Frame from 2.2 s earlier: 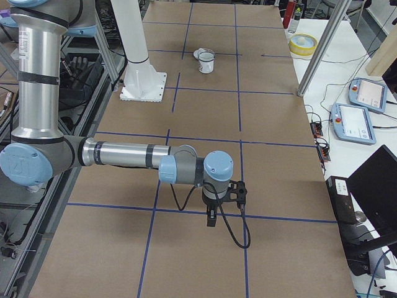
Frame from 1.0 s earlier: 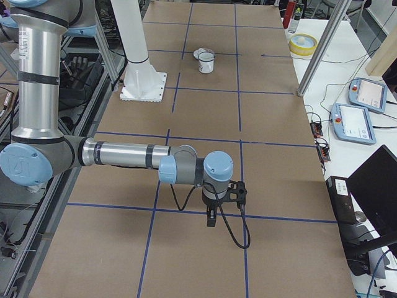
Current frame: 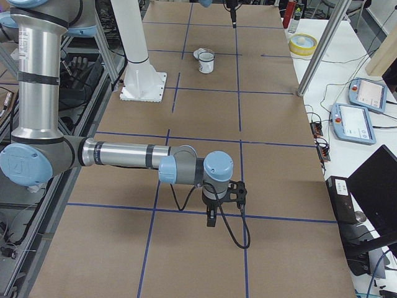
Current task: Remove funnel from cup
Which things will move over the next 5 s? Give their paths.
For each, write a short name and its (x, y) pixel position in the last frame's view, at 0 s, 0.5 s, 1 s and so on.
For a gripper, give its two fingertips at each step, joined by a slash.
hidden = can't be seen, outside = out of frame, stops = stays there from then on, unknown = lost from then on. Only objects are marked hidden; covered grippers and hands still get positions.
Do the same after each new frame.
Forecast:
clear glass funnel: (207, 57) (207, 57) (207, 57) (207, 55) (211, 50) (215, 44) (221, 41) (236, 49) (252, 58) (257, 60) (256, 61)
robot's left gripper: (233, 26)/(233, 30) (217, 49)/(219, 54) (207, 57)/(209, 64) (206, 60)/(207, 65) (206, 61)/(206, 61) (211, 48)/(211, 48) (226, 41)/(226, 41) (248, 49)/(249, 49) (258, 54)/(258, 54) (259, 56)/(260, 56) (257, 56)/(263, 52)

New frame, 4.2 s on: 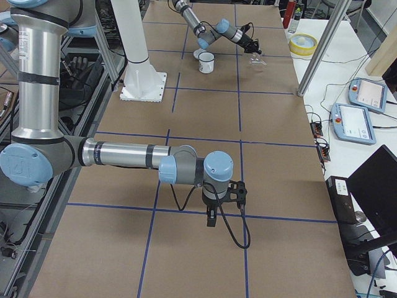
robot's left gripper: (259, 55)/(259, 55) (259, 56)/(260, 55) (255, 55)/(263, 50) (240, 47)/(245, 47) (221, 33)/(222, 37) (205, 33)/(205, 38) (201, 43)/(201, 49) (201, 48)/(201, 55) (199, 50)/(199, 57) stops

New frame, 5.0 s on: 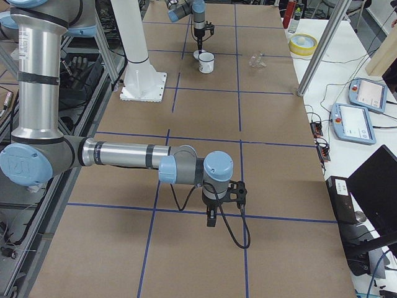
white lid with knob: (200, 54) (200, 50) (199, 46) (199, 43) (202, 46) (205, 49) (207, 51) (207, 53) stops
robot's left gripper: (199, 52)/(199, 56) (199, 52)/(199, 55) (199, 50)/(199, 53) (197, 37)/(197, 39) (199, 35)/(200, 37) (204, 44)/(205, 47) (206, 50)/(207, 53) (206, 51)/(207, 53) stops

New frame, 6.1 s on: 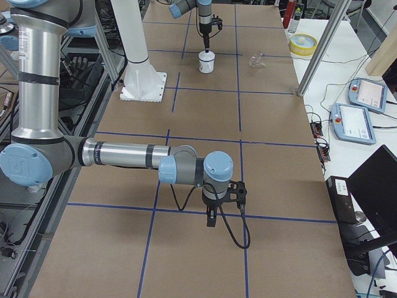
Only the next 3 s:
robot's left gripper: (205, 47)/(206, 55) (214, 32)/(213, 38) (227, 6)/(224, 12) outside/(221, 3) outside stops

